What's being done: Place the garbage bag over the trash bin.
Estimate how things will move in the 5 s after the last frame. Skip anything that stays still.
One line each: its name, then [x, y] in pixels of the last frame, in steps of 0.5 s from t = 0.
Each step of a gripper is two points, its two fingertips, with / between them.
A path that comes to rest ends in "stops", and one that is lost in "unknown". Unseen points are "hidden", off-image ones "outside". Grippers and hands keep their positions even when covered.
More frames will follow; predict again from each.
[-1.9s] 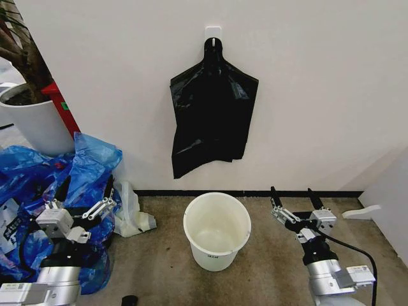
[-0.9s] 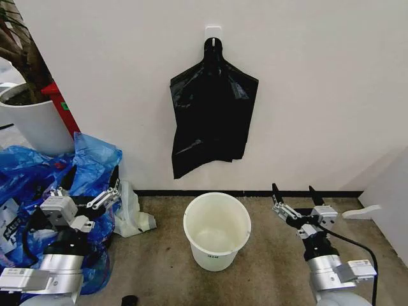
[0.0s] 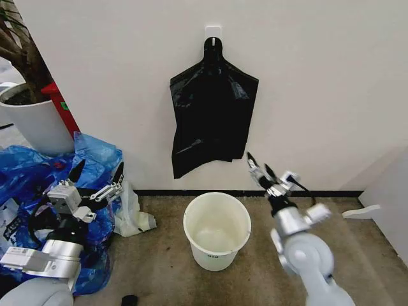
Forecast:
black garbage bag: [212, 112] [212, 112] [212, 112] [212, 112] [212, 112] [212, 112] [212, 112] [212, 112] [212, 113] [211, 115] [209, 119]
robot's right gripper: [271, 166]/[256, 158] [230, 124]/[228, 106] [227, 86]/[227, 62] [220, 85]/[219, 58] [218, 73]/[216, 45] [210, 67]/[207, 41] [207, 67]/[206, 54] [211, 58]/[211, 58] [209, 71]/[209, 71] [215, 103]/[215, 103] [213, 137]/[213, 137]

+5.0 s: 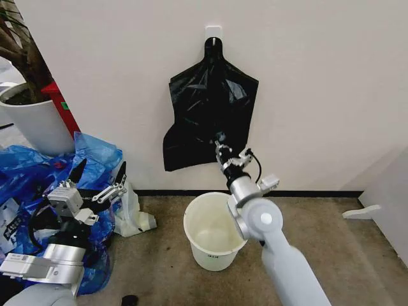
robot's left gripper: [84, 161]/[121, 163] [87, 161]/[123, 163] [89, 161]/[124, 163] [89, 160]/[124, 162] [89, 159]/[125, 162] [96, 152]/[131, 157] [105, 127]/[138, 136] [132, 123]/[161, 136] [171, 113]/[196, 129] [186, 97]/[212, 111] [204, 101]/[229, 113]
robot's right gripper: [213, 137]/[213, 137] [215, 158]/[215, 158] [215, 178]/[215, 178] [209, 192]/[209, 192] [212, 174]/[212, 174] [212, 146]/[212, 146] [209, 154]/[209, 154] [191, 156]/[191, 156] [194, 156]/[194, 156] [198, 156]/[197, 156] [198, 158]/[198, 158]

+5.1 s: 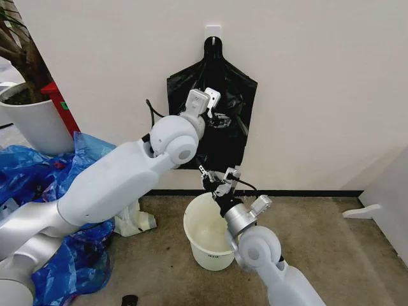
robot's left gripper: [203, 101]/[228, 113] [198, 104]/[214, 111] [202, 104]/[205, 105] [194, 89]/[194, 89] [181, 81]/[181, 81] [172, 88]/[172, 88] [176, 88]/[176, 88] [172, 91]/[172, 91] [171, 91]/[171, 91] [170, 89]/[171, 89] [168, 96]/[168, 96]
robot's right gripper: [197, 159]/[197, 159] [199, 161]/[199, 161] [205, 162]/[205, 162] [213, 160]/[213, 160] [217, 163]/[214, 162] [229, 157]/[215, 157] [254, 120]/[229, 124] [244, 112]/[218, 114] [241, 108]/[217, 109] [239, 107]/[229, 107] [233, 113]/[233, 113]

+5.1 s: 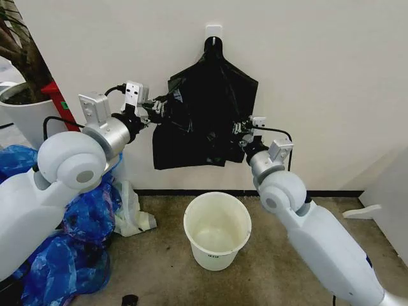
black garbage bag: [202, 121] [211, 134] [221, 147] [219, 167] [217, 178] [213, 188] [219, 183] [222, 189] [233, 188] [244, 185] [239, 191]
robot's left gripper: [168, 97]/[168, 97] [180, 144]/[180, 144] [198, 133]/[198, 133] [194, 150]/[195, 150] [202, 151]/[202, 151] [170, 151]/[170, 151] [183, 147]/[183, 147] [193, 154]/[193, 154] [212, 152]/[212, 152] [239, 159]/[239, 159] [219, 165]/[219, 165]
robot's right gripper: [233, 116]/[233, 116] [243, 133]/[243, 133] [252, 119]/[252, 119] [270, 140]/[270, 140] [267, 149]/[267, 149] [249, 169]/[249, 169] [261, 154]/[261, 154] [257, 176]/[257, 176] [270, 167]/[270, 167] [277, 159]/[277, 159] [274, 173]/[274, 173]

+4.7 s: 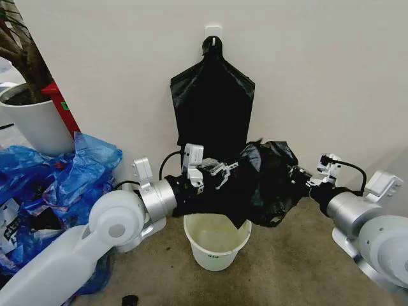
black garbage bag: [245, 184] [234, 197] [231, 201] [227, 204] [223, 218] [221, 236] [222, 245] [224, 241] [222, 232] [222, 231] [224, 237]
robot's left gripper: [240, 158]/[240, 158] [211, 167]/[211, 167] [197, 184]/[197, 184] [184, 198]/[184, 198] [193, 212]/[193, 212] [176, 232]/[176, 232] [172, 241]/[172, 241] [168, 220]/[168, 220] [166, 215]/[166, 215] [165, 216]/[165, 216] [167, 234]/[167, 234]
robot's right gripper: [282, 161]/[282, 161] [268, 179]/[268, 179] [261, 188]/[260, 188] [252, 194]/[252, 194] [257, 204]/[257, 204] [262, 231]/[262, 231] [262, 249]/[262, 249] [265, 243]/[265, 243] [264, 231]/[264, 231] [263, 230]/[263, 230] [268, 242]/[268, 242]

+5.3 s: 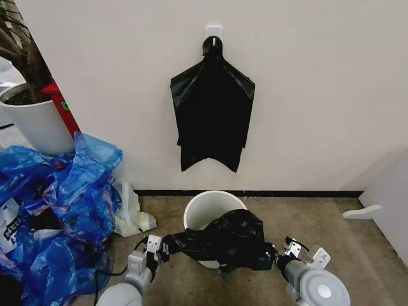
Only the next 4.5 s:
black garbage bag: [224, 241] [220, 231] [219, 225] stops
robot's left gripper: [167, 236]/[167, 236] [165, 223]/[165, 223] [163, 212]/[163, 212] [166, 215]/[166, 215] [159, 205]/[167, 206] [155, 218]/[175, 223] [153, 223]/[178, 227] [141, 215]/[167, 218] [143, 210]/[170, 212] [137, 203]/[165, 204]
robot's right gripper: [265, 246]/[265, 246] [260, 233]/[260, 233] [264, 225]/[264, 225] [262, 224]/[262, 224] [269, 226]/[261, 219] [278, 232]/[262, 218] [283, 216]/[262, 205] [273, 173]/[251, 173] [249, 171]/[231, 173] [232, 173]/[215, 177]

